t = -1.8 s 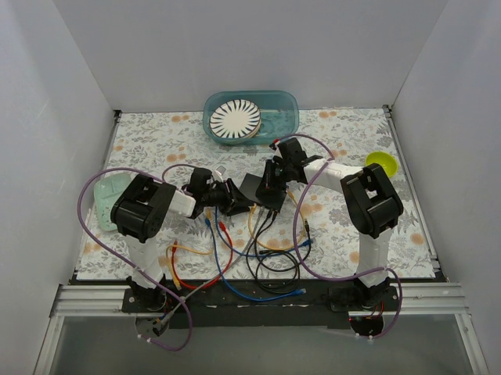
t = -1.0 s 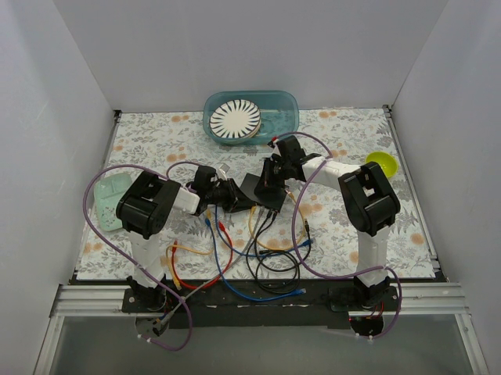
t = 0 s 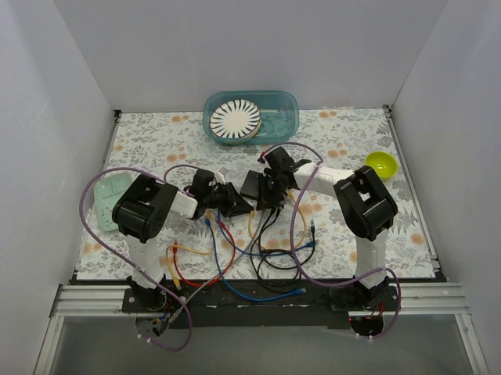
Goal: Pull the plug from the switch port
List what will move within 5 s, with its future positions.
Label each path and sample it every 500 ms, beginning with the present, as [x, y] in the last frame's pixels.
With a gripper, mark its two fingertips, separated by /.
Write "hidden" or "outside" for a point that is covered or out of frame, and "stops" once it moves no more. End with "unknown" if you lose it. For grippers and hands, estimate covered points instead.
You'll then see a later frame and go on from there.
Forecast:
long yellow cable: [277, 229] [268, 231] [268, 231] [268, 231] [268, 233] [268, 234] stops
robot's left gripper: [251, 210]/[253, 209] [235, 215]/[238, 213] [237, 195]/[243, 189] [253, 214]/[259, 208] [262, 208]/[268, 202] [262, 208]/[267, 203] [264, 208]/[268, 205] [266, 209]/[268, 207] [262, 212]/[264, 211] stops
robot's right gripper: [258, 208]/[258, 208] [263, 203]/[263, 203] [274, 170]/[274, 170] [279, 171]/[279, 171] [272, 178]/[272, 178] [271, 178]/[271, 178] [271, 178]/[271, 178] [276, 177]/[276, 177] [273, 194]/[273, 194] [267, 206]/[275, 204] [278, 203]/[278, 203]

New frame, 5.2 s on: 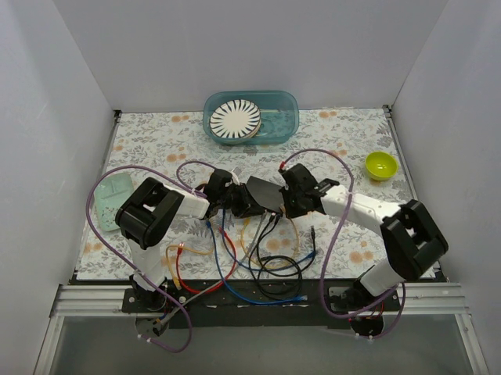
black network switch: [266, 195] [266, 195] [268, 192] [269, 190] [263, 189] [256, 189] stops
black cable: [285, 252] [285, 252] [286, 251] [287, 251] [299, 241] [314, 228] stops
black cable: [275, 266] [275, 266] [274, 265] [274, 265] [288, 257] [306, 245] stops
grey cable: [221, 276] [221, 276] [221, 273] [222, 273] [233, 271] [247, 268] stops
blue cable: [260, 252] [264, 262] [263, 258] [262, 257] [268, 257] [276, 258] stops
red cable: [209, 264] [209, 264] [208, 262] [207, 262] [215, 262] [224, 262] stops
robot's left gripper: [262, 212]/[264, 211] [259, 211]/[263, 209] [244, 195]/[249, 191] [235, 179]/[238, 176] [239, 188]/[242, 185] [227, 198]/[232, 193] [251, 174]/[255, 170] [262, 193]/[266, 189] stops
robot's right gripper: [287, 215]/[287, 215] [282, 213]/[292, 210] [281, 204]/[282, 204] [297, 214]/[297, 214] [287, 193]/[287, 193] [277, 178]/[277, 178] [284, 186]/[291, 188] [281, 196]/[285, 198] [279, 194]/[282, 196] stops

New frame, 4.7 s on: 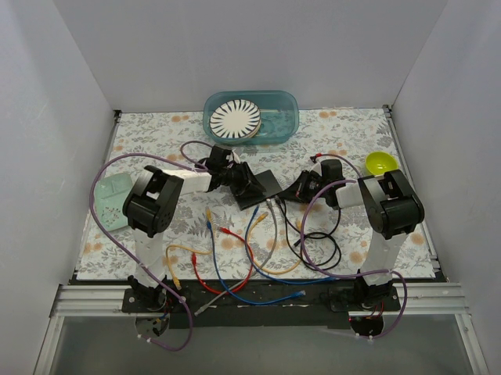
black network switch: [256, 189] [257, 190] [259, 191] [260, 192] [263, 192] [260, 181] [256, 180] stops
grey cable: [247, 268] [247, 268] [246, 269] [246, 270] [246, 270] [238, 265] stops
robot's left gripper: [262, 194]/[266, 191] [265, 196]/[268, 192] [270, 198]/[273, 195] [276, 207]/[279, 204] [276, 205]/[279, 203] [270, 199]/[273, 196] [265, 198]/[271, 193] [257, 185]/[263, 180] [238, 178]/[243, 173] [240, 182]/[245, 178] [240, 184]/[244, 180]
robot's right gripper: [281, 195]/[281, 195] [282, 197]/[282, 197] [284, 200]/[284, 200] [284, 201]/[284, 201] [286, 204]/[286, 204] [280, 222]/[280, 222] [293, 209]/[300, 212] [273, 197]/[280, 200] [268, 194]/[273, 198] [269, 192]/[273, 195] [271, 192]/[272, 193]

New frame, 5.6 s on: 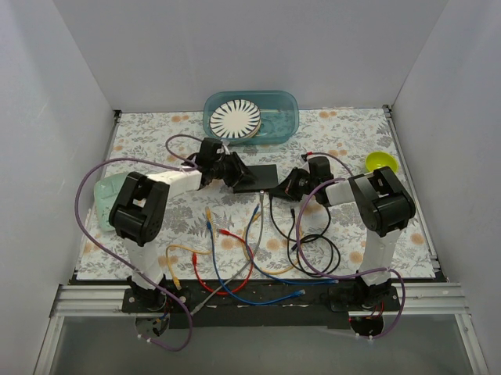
black network switch: [256, 179] [256, 179] [259, 177] [258, 176] [258, 175] [264, 175] stops
black cable: [316, 234] [316, 234] [317, 235] [326, 238] stops
grey cable: [236, 264] [236, 264] [235, 262] [234, 261] [234, 261] [243, 257] stops
robot's left gripper: [254, 183]/[258, 179] [268, 200]/[272, 197] [268, 197]/[272, 194] [247, 167]/[252, 161] [227, 178]/[231, 172] [241, 195]/[245, 190] [238, 172]/[243, 167] [257, 177]/[260, 172] [258, 179]/[262, 175] stops
robot's right gripper: [272, 193]/[272, 193] [273, 195]/[273, 195] [279, 207]/[279, 207] [291, 201]/[299, 203] [276, 197]/[278, 198] [277, 190]/[279, 192] [277, 190]/[283, 193] [271, 187]/[276, 190] [271, 186]/[275, 189] stops

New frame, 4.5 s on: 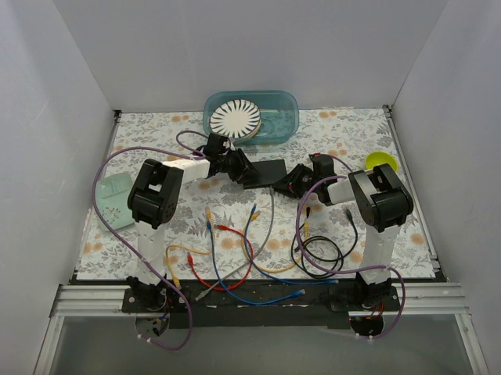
long yellow cable: [274, 245] [274, 245] [274, 245] [274, 245] [274, 245] [274, 245] [274, 245] [265, 245] [206, 241] [153, 243] [143, 243]
black cable: [326, 238] [326, 238] [326, 238] [326, 238] [326, 238] [326, 238] [326, 239] [315, 239] [250, 235] [199, 229] [187, 227]
black cable: [316, 249] [316, 249] [316, 249] [316, 249] [316, 249] [316, 249] [316, 250] [305, 250] [240, 238] [189, 230] [179, 230]
grey cable: [245, 255] [245, 255] [246, 258] [250, 263] [254, 263] [254, 263] [254, 263] [246, 264] [200, 268] [170, 263] [167, 261]
blue cable: [276, 258] [276, 258] [276, 258] [276, 258] [276, 258] [276, 258] [276, 258] [271, 258] [243, 262] [208, 268] [197, 266]
blue cable: [243, 277] [243, 277] [243, 277] [243, 277] [243, 277] [243, 277] [243, 277] [242, 278] [230, 282] [218, 285] [207, 287]
red cable: [222, 259] [222, 259] [223, 261] [226, 264] [226, 264] [226, 264] [226, 264] [221, 265] [188, 264] [156, 260] [148, 259]
short yellow cable: [189, 249] [189, 249] [189, 249] [189, 249] [189, 249] [189, 249] [189, 249] [185, 250] [159, 254] [129, 258] [122, 260]
robot's left gripper: [257, 180]/[261, 176] [257, 182]/[261, 177] [264, 195]/[268, 190] [261, 187]/[265, 183] [237, 163]/[242, 157] [220, 185]/[226, 179] [298, 224]/[305, 224] [314, 255]/[320, 256] [234, 244]/[238, 241] [167, 237]/[169, 232] [218, 185]/[223, 179]
robot's right gripper: [273, 185]/[275, 188] [272, 186]/[272, 186] [272, 189]/[272, 189] [280, 205]/[280, 205] [288, 180]/[295, 182] [286, 183]/[291, 183] [308, 175]/[313, 176] [317, 163]/[322, 165] [316, 177]/[321, 179] [313, 181]/[317, 183] [307, 182]/[311, 183]

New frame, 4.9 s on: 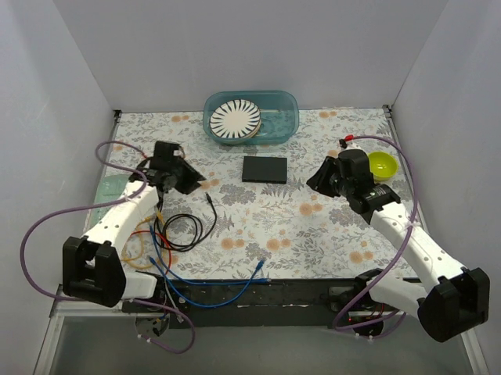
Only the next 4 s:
black network switch: [265, 170] [265, 170] [265, 171] [265, 173] [267, 190] [263, 213] stops
robot's left gripper: [200, 184]/[204, 178] [250, 212]/[255, 210] [226, 182]/[229, 178] [238, 169]/[241, 166] [241, 192]/[244, 189] [235, 218]/[238, 215] [238, 207]/[242, 204] [225, 194]/[245, 178] [219, 192]/[241, 177]
robot's right gripper: [308, 181]/[312, 183] [305, 186]/[309, 187] [297, 183]/[297, 183] [287, 168]/[287, 168] [289, 182]/[289, 182] [285, 208]/[285, 208] [289, 216]/[289, 216] [288, 178]/[311, 182] [290, 187]/[315, 186]

